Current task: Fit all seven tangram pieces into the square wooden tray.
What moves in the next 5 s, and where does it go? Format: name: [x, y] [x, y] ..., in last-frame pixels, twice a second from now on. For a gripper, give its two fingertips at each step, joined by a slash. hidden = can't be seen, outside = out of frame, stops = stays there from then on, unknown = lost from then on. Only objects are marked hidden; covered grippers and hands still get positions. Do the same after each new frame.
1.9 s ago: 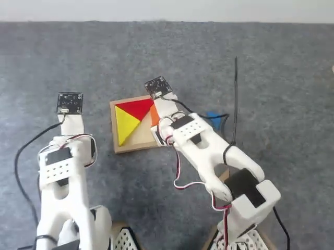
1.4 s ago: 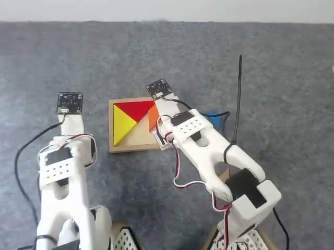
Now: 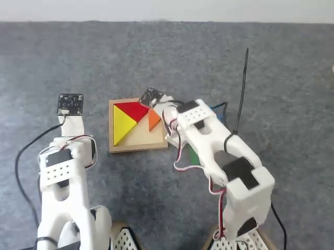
purple triangle: hidden hidden [188, 133] hidden hidden hidden hidden [148, 136] [145, 137] [142, 137] hidden
left gripper: [78, 141]/[87, 141] [78, 141]/[87, 141] [79, 141]/[88, 141] [79, 141]/[88, 141] [79, 141]/[88, 141] [78, 141]/[86, 141] [76, 142]/[85, 141] [75, 142]/[83, 142] [73, 142]/[81, 141] stops
right gripper: [175, 140]/[188, 127] [179, 137]/[190, 126] [175, 134]/[184, 124] [151, 135]/[157, 124] [146, 135]/[151, 124] [146, 138]/[150, 127] [148, 142]/[150, 131] [150, 146]/[150, 135] [148, 146]/[147, 135] [145, 145]/[143, 134] [145, 140]/[145, 129]

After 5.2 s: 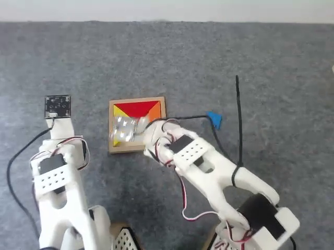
purple triangle: hidden [147, 115] [156, 123] [156, 137] [156, 137] hidden hidden hidden [154, 135] [154, 135] hidden
left gripper: [70, 143]/[79, 142] [70, 143]/[79, 142] [72, 142]/[80, 142] [77, 140]/[86, 140] [145, 125]/[152, 128] [146, 127]/[153, 130] [147, 129]/[154, 132] [147, 131]/[154, 134] [133, 123]/[141, 124] [139, 130]/[146, 131] [147, 131]/[154, 133]
right gripper: [147, 137]/[148, 126] [149, 123]/[159, 116] [156, 126]/[169, 123] [165, 118]/[178, 117] [229, 119]/[241, 120] [226, 121]/[237, 121] [223, 122]/[234, 122] stops

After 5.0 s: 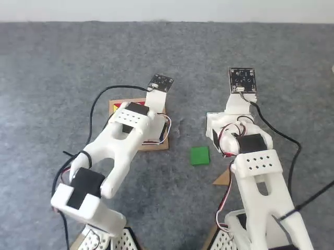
small tan triangle: [223, 179] [223, 179] [223, 179] [223, 179] [223, 179] [223, 179] [223, 179] [223, 179] [223, 179] hidden [228, 166]
left gripper: [147, 131]/[154, 133] [105, 126]/[113, 126] [77, 124]/[85, 122] [74, 124]/[82, 122] [76, 124]/[85, 122] [80, 124]/[89, 123] [84, 125]/[93, 124] [87, 125]/[95, 125] stops
right gripper: [222, 123]/[233, 122] [180, 126]/[188, 122] [153, 130]/[160, 124] [151, 129]/[158, 124] [160, 127]/[167, 121] [181, 135]/[189, 129] [202, 144]/[210, 136] [216, 160]/[224, 151] [216, 173]/[224, 162] [217, 173]/[225, 161] [220, 165]/[228, 155]

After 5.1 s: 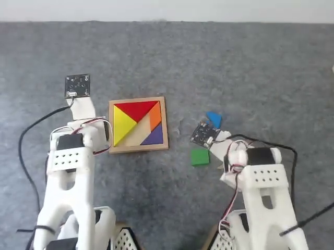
small tan triangle: [228, 166] hidden hidden [236, 155] hidden hidden [229, 149] [229, 149] hidden hidden hidden
right gripper: [221, 164]/[229, 153] [224, 164]/[232, 155] [231, 151]/[239, 144] [231, 146]/[240, 142] [228, 147]/[239, 146] [225, 148]/[236, 148] [226, 144]/[238, 146] [224, 145]/[238, 149] [221, 148]/[236, 149] [219, 150]/[235, 149] [218, 151]/[233, 152]

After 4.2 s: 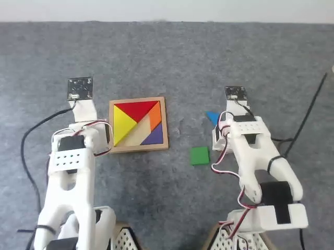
small tan triangle: hidden hidden hidden [225, 161] [225, 161] [226, 159] [226, 153] hidden hidden hidden hidden
left gripper: [88, 129]/[97, 128] [88, 129]/[97, 128] [88, 129]/[97, 128] [88, 129]/[97, 128] [88, 129]/[97, 128] [88, 129]/[97, 128] [88, 129]/[97, 128] [88, 129]/[97, 128] [86, 129]/[94, 128] [81, 130]/[89, 128] [86, 129]/[94, 127]
right gripper: [220, 148]/[235, 148] [219, 150]/[234, 150] [217, 152]/[233, 153] [217, 154]/[232, 155] [219, 157]/[231, 158] [220, 157]/[231, 155] [220, 151]/[230, 147] [190, 124]/[197, 117] [158, 123]/[164, 115] [139, 128]/[144, 119] [157, 125]/[163, 116]

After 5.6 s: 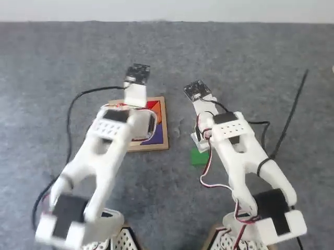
left gripper: [131, 120]/[139, 121] [135, 124]/[142, 126] [123, 132]/[130, 134] [133, 133]/[140, 135] [122, 130]/[129, 131] [93, 127]/[102, 127] [94, 128]/[102, 128] stops
right gripper: [204, 137]/[214, 132] [205, 136]/[214, 131] [205, 136]/[214, 131] [205, 136]/[214, 131] [205, 136]/[214, 131] [208, 131]/[219, 126] [192, 146]/[203, 141] [187, 151]/[199, 145] [185, 152]/[198, 147] [183, 153]/[196, 148] [181, 148]/[194, 143]

